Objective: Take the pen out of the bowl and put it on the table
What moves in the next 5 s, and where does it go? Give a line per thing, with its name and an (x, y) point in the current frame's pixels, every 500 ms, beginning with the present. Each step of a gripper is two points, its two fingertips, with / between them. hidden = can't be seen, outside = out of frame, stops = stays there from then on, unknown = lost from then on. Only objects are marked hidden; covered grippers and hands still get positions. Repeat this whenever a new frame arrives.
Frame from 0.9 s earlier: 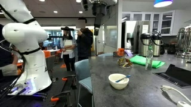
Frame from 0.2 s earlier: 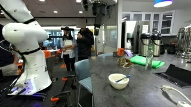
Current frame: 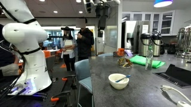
blue pen: (123, 79) (123, 79) (123, 79) (123, 79) (123, 79) (123, 79) (123, 79) (123, 78) (122, 74) (123, 73) (133, 84)
gripper: (101, 37)/(100, 37) (115, 54)/(111, 52) (122, 67)/(117, 63) (119, 75)/(116, 69) (121, 80)/(118, 74) (123, 82)/(121, 77) (122, 81)/(121, 79) (122, 81)/(121, 80) (122, 76)/(122, 75) (120, 70)/(119, 69) (134, 82)/(133, 81)

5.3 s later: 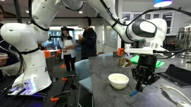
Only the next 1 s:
blue pen: (138, 90) (145, 95) (153, 105)
gripper: (140, 91)/(138, 90) (147, 95)/(143, 93) (156, 90)/(140, 84)

